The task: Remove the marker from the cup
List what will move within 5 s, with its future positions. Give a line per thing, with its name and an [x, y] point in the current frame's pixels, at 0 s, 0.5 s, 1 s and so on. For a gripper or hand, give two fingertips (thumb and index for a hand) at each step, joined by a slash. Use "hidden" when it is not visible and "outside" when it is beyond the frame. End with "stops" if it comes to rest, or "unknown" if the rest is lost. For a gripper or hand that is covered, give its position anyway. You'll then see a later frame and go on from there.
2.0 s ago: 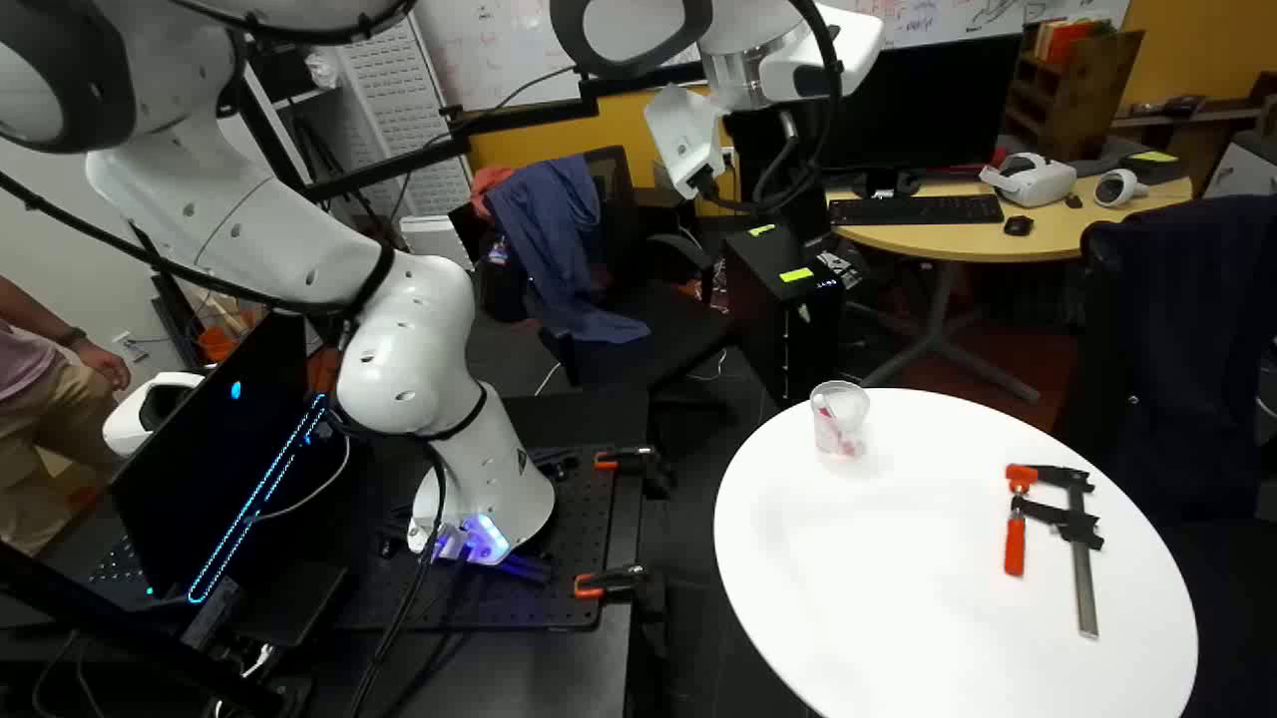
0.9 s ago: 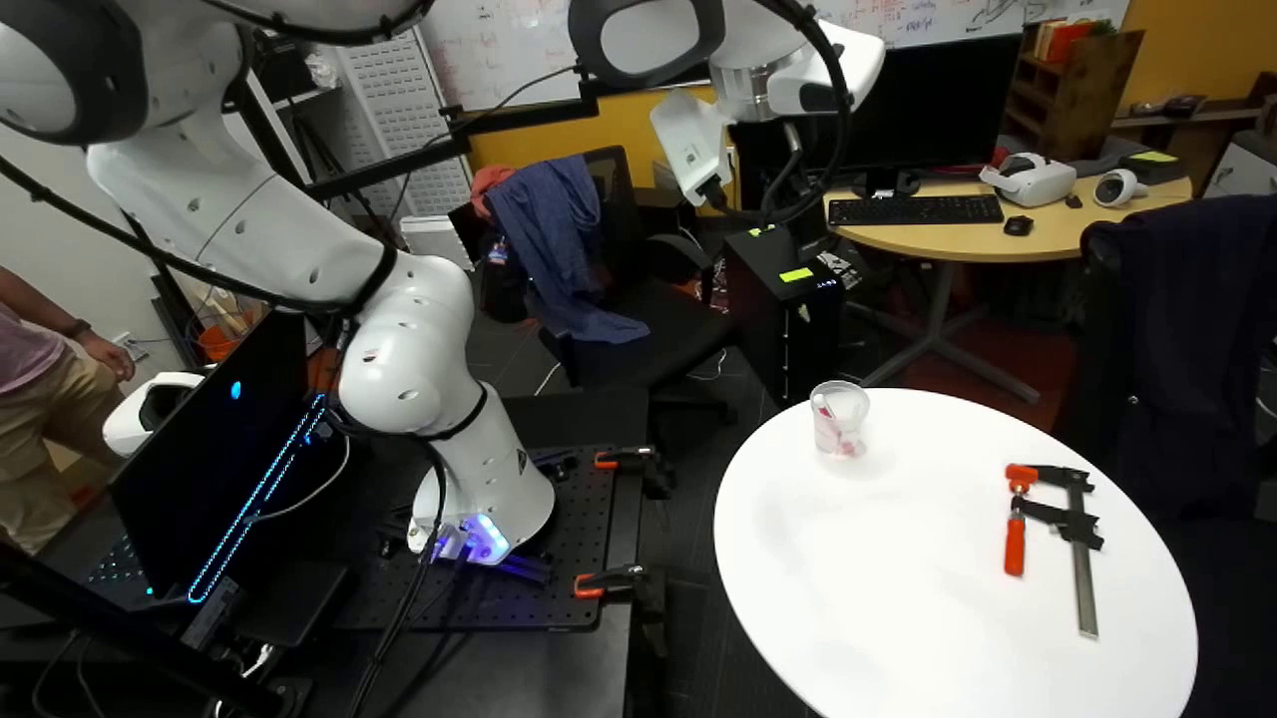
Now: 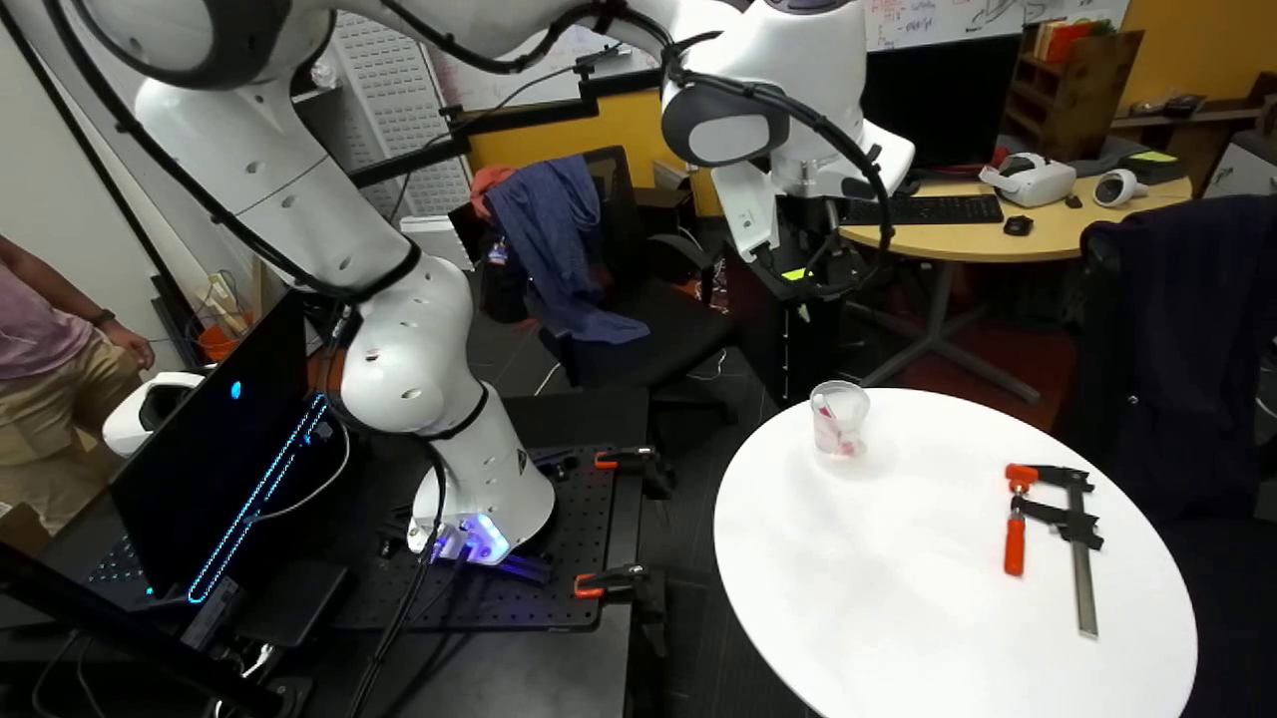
person's hand: [150, 347]/[146, 369] [157, 343]/[155, 365] [161, 340]/[158, 363] [165, 337]/[161, 361] [168, 337]/[166, 361] stops
gripper: [834, 295]/[810, 248] [816, 314]/[803, 270] [814, 339]/[808, 296] [824, 363]/[823, 323] [836, 381]/[837, 341] [840, 384]/[842, 345] [840, 384]/[842, 345] [839, 385]/[841, 345] [832, 390]/[835, 357] [828, 400]/[834, 366] [838, 409]/[843, 380]

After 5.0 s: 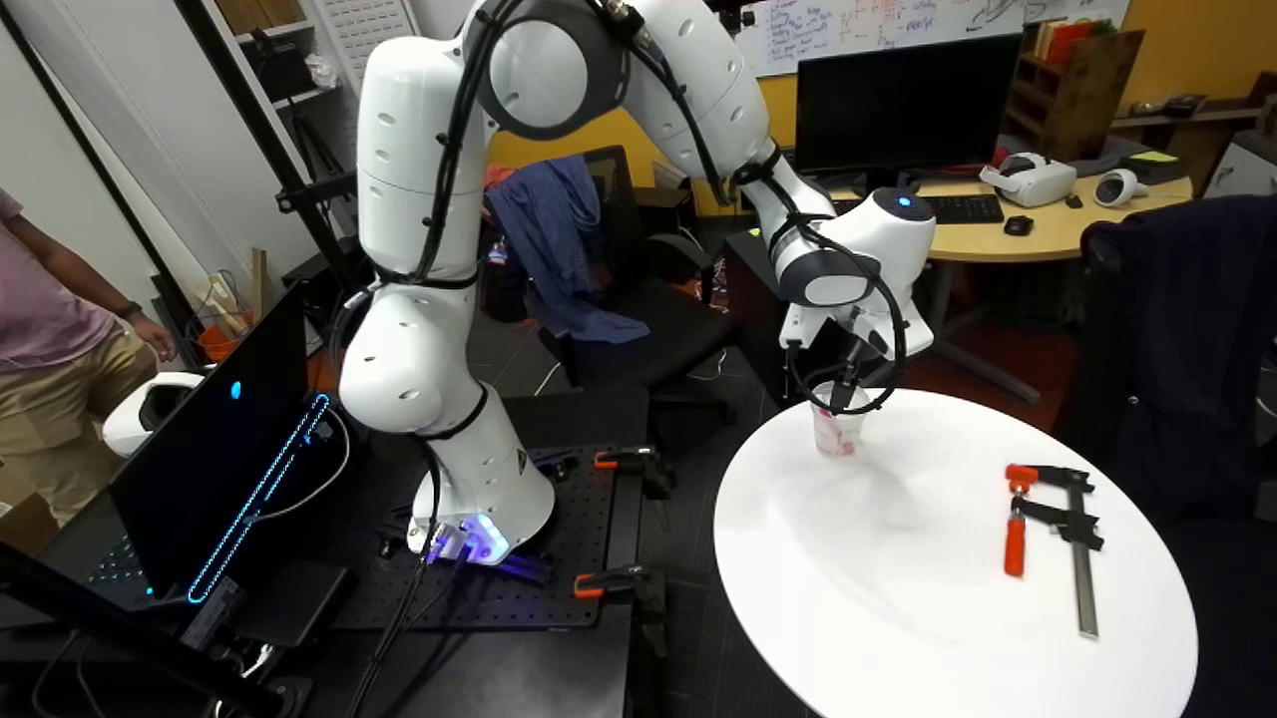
gripper: [838, 409]/[843, 380] [845, 408]/[849, 386] [847, 412]/[850, 392] [846, 418]/[851, 400] [848, 425]/[853, 406] [848, 425]/[853, 406] [845, 422]/[850, 403] [836, 421]/[842, 402] stops

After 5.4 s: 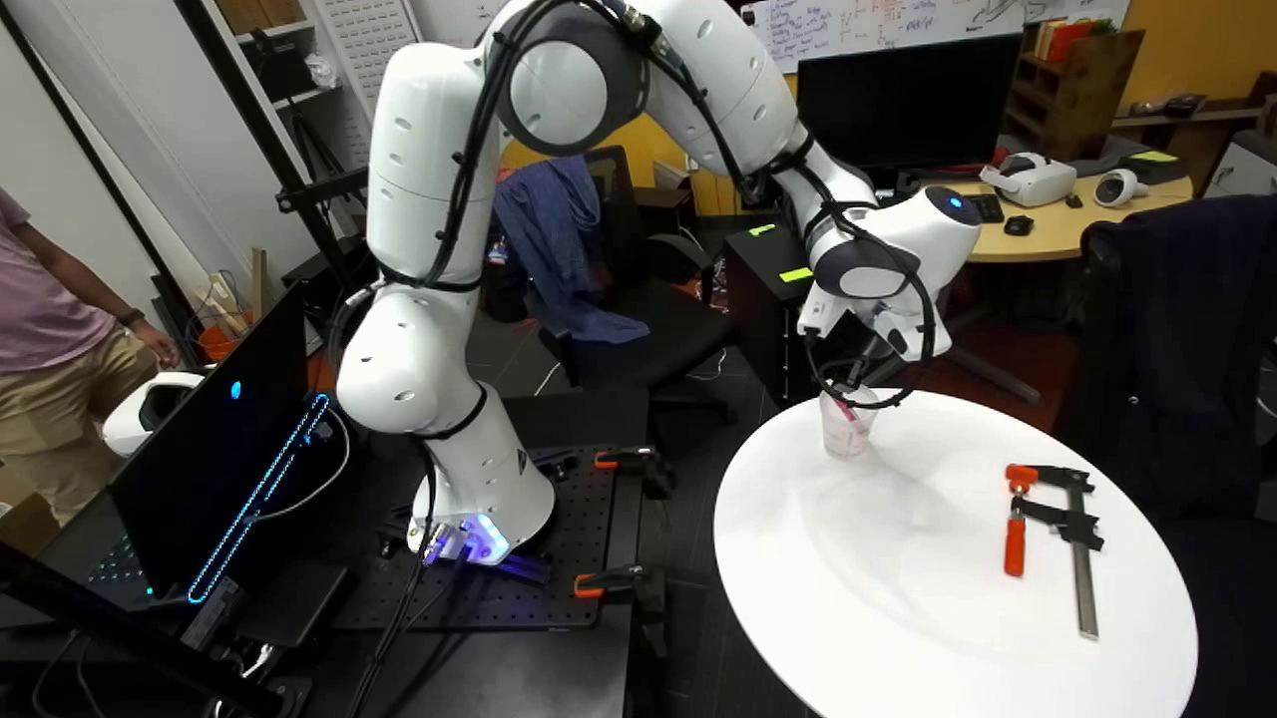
red and white marker: [840, 401] [847, 393] [855, 386] [869, 405] [896, 477] [905, 533] [923, 568] [920, 584] [901, 591] [880, 599] [850, 612]
gripper: [836, 394]/[838, 386] [821, 367]/[823, 359] [819, 345]/[822, 336] [854, 381]/[858, 372] [874, 450]/[879, 441] [881, 502]/[888, 495] [900, 533]/[909, 527] [901, 545]/[921, 534] [896, 543]/[937, 520] [905, 520]/[948, 496] [897, 466]/[935, 435]

